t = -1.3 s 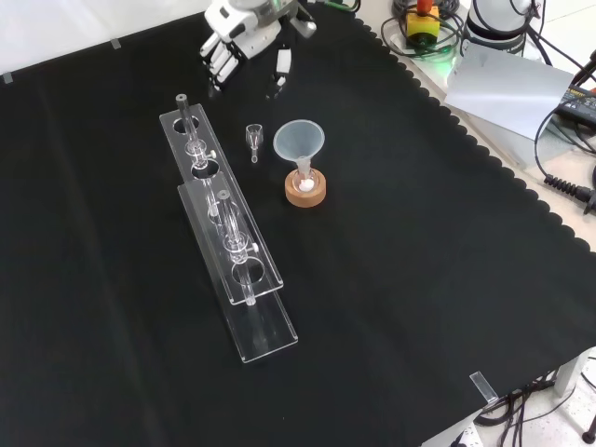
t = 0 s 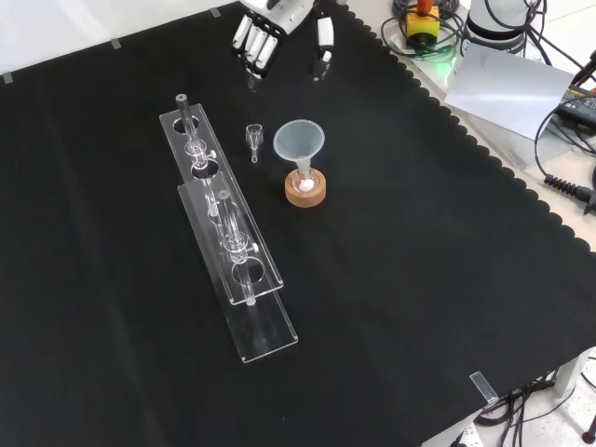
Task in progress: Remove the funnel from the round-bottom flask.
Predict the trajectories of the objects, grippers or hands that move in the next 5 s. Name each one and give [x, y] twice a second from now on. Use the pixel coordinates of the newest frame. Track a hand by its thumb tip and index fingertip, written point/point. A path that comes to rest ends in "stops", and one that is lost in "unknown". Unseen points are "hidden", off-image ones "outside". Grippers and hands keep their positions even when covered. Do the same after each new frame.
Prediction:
translucent plastic funnel: [299, 144] [299, 144] [299, 144] [299, 144] [299, 144] [299, 144] [299, 144] [299, 144] [298, 142] [296, 136] [293, 122]
white five-fingered robot hand: [317, 77]/[255, 87] [329, 93]/[259, 111] [339, 108]/[264, 134] [344, 121]/[269, 152] [347, 129]/[274, 163] [344, 132]/[272, 167] [340, 135]/[269, 170] [334, 137]/[267, 169] [331, 135]/[266, 165] [328, 129]/[262, 157] [325, 112]/[258, 140]

